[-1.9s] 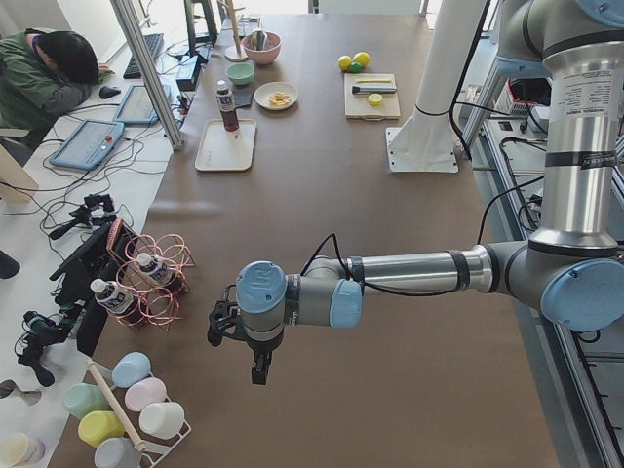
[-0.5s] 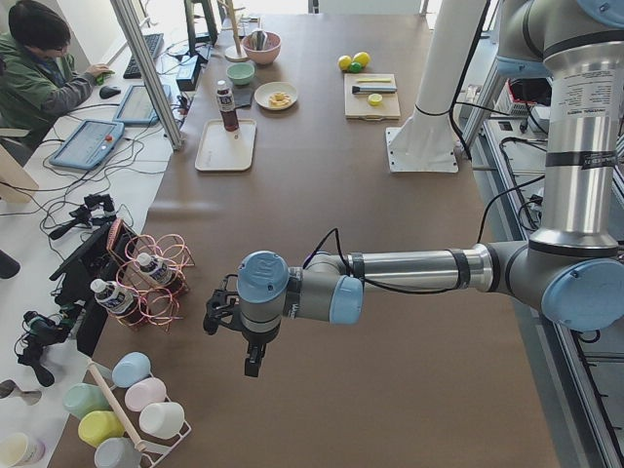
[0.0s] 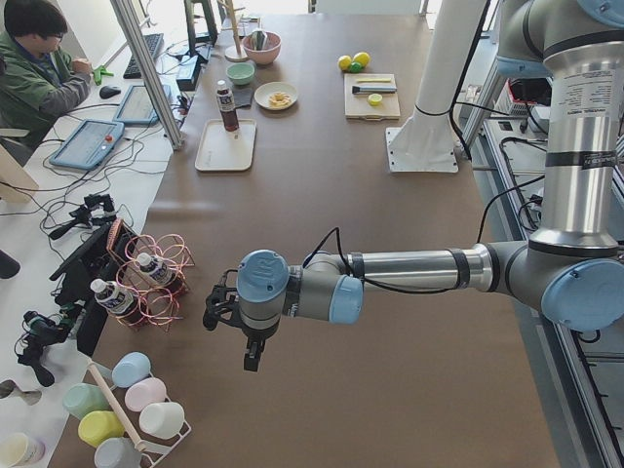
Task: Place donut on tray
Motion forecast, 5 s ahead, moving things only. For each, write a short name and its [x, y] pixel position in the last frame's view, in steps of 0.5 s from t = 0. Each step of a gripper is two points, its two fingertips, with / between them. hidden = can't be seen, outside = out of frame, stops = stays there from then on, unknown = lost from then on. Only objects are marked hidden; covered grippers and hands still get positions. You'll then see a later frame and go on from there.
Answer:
robot's left gripper: [255, 362]/[264, 325] [247, 355]/[258, 318] [235, 334]/[250, 301] [234, 317]/[250, 286] [229, 278]/[241, 248] [236, 257]/[245, 228] [239, 252]/[247, 223] [240, 251]/[249, 222] [241, 252]/[250, 223] [242, 249]/[250, 219] [238, 231]/[244, 201]
robot's right gripper: [311, 11]/[309, 4] [306, 10]/[302, 2] [304, 19]/[299, 11] [298, 44]/[295, 36] [291, 74]/[290, 65] [279, 88]/[279, 80] [279, 88]/[281, 80] [278, 88]/[280, 83] [277, 85]/[277, 84] [276, 82]/[276, 81] [275, 89]/[275, 89]

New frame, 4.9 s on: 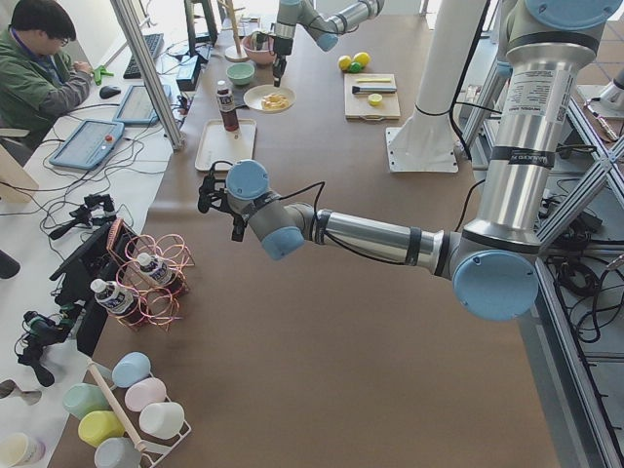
white round plate: [269, 98] [276, 118] [283, 137] [289, 155] [285, 154] [282, 154] [282, 154] [281, 154] [272, 155] [257, 156] [241, 157]
golden twisted donut: [275, 100] [281, 120] [287, 140] [293, 158] hidden hidden hidden hidden hidden hidden hidden
robot's left gripper: [238, 233]/[245, 204] [247, 219]/[252, 190] [255, 205]/[257, 176] [259, 201]/[261, 173] [266, 194]/[268, 170] [275, 188]/[277, 171] [279, 182]/[280, 175] [279, 183]/[279, 178] [279, 181]/[279, 180] [275, 180]/[275, 179] [253, 178]/[253, 177]
robot's right gripper: [275, 87]/[275, 87] [286, 108]/[287, 108] [297, 129]/[298, 129] [296, 137]/[296, 137] [290, 138]/[290, 137] [289, 137]/[289, 137] [289, 137]/[289, 137] [289, 137]/[289, 136] [287, 136]/[288, 135] [285, 134]/[292, 127] [295, 119]/[301, 111]

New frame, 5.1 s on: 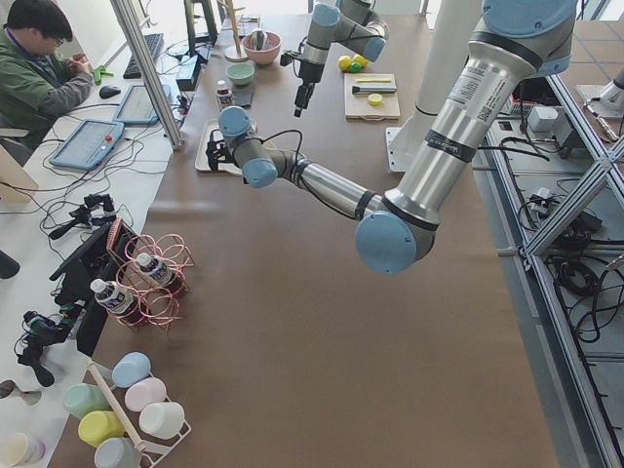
white round plate: [239, 157] [217, 155] [212, 153] [216, 150] [219, 146] stops
golden twisted donut: hidden [220, 159] [223, 156] [226, 152] [230, 148] stops
robot's left gripper: [249, 177]/[249, 176] [218, 175]/[218, 174] [215, 167]/[215, 167] [224, 160]/[224, 160] [225, 157]/[224, 153] [234, 169]/[230, 151] [234, 210]/[234, 186] [228, 281]/[233, 252] [242, 335]/[248, 300] [250, 341]/[254, 304] [256, 343]/[260, 307]
robot's right gripper: [296, 116]/[302, 109] [282, 95]/[285, 86] [277, 65]/[275, 54] [283, 36]/[278, 27] [292, 20]/[286, 12] [300, 14]/[295, 6] [311, 11]/[306, 3] stops

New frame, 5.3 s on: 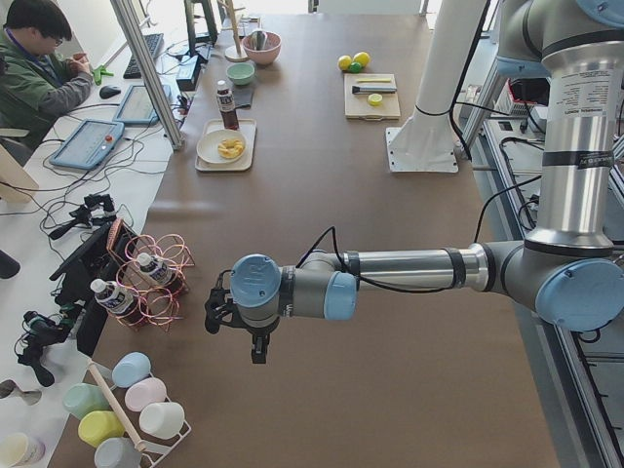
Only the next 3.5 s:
robot's left gripper: [262, 353]/[266, 315] [255, 348]/[262, 309] [251, 354]/[259, 315] [272, 365]/[277, 329] [280, 363]/[283, 327] stops

